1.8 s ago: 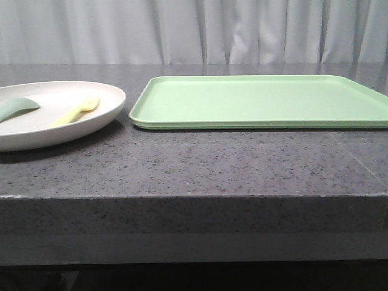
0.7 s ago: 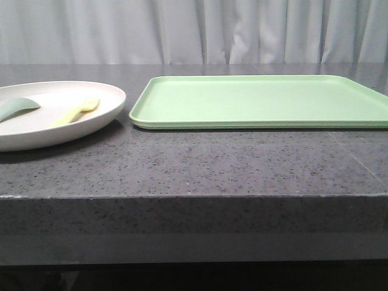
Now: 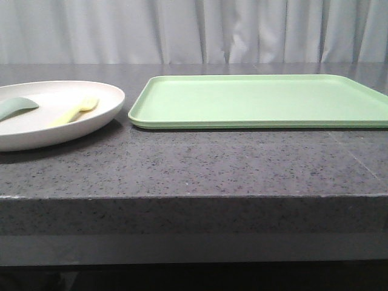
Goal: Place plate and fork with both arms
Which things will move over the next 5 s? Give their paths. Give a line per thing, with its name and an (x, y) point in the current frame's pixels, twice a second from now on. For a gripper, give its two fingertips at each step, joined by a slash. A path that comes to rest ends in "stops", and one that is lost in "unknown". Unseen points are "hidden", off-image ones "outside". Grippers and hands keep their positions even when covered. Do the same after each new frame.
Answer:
white plate: (41, 116) (41, 116) (41, 116) (41, 116) (41, 116) (41, 116) (37, 116) (36, 115) (55, 88) (85, 46) (148, 60)
yellow fork: (74, 113) (74, 113) (74, 113) (74, 113) (74, 113) (74, 113) (69, 113) (67, 113) (90, 88) (124, 49) (184, 63)
grey-green spoon: (8, 110) (8, 110) (8, 110) (8, 110) (8, 110) (8, 110) (6, 110) (7, 107) (25, 81) (52, 43) (115, 58)
robot's left gripper: outside outside outside outside outside outside outside outside outside (9, 37)/(10, 36) (165, 59)/(167, 58)

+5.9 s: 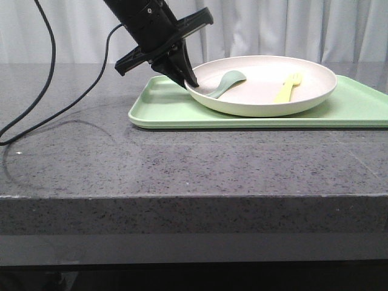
yellow fork: (288, 88) (288, 91) (289, 93) (289, 93) (289, 93) (289, 93) (289, 93) (289, 93) (289, 93) (300, 63) (335, 56)
robot's left gripper: (190, 83)/(192, 82) (186, 65)/(203, 55) (179, 32)/(179, 32) (76, 55)/(76, 55) outside outside outside stops
robot's right gripper: outside outside outside outside outside outside (292, 20)/(340, 31) (276, 67)/(307, 74) (272, 86)/(301, 93) (282, 85)/(288, 87) (343, 44)/(350, 44)

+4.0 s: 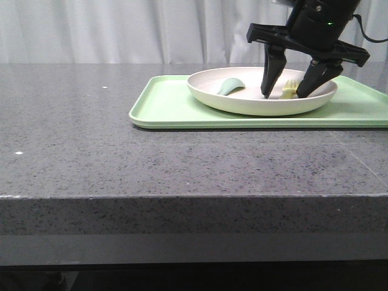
yellow fork: (289, 93) (300, 63) (336, 56) (364, 87) (362, 101) stops
robot's right gripper: (272, 86)/(301, 93) (282, 85)/(288, 86) (344, 44)/(351, 44) (361, 92)/(370, 93) (367, 40)/outside outside outside outside stops

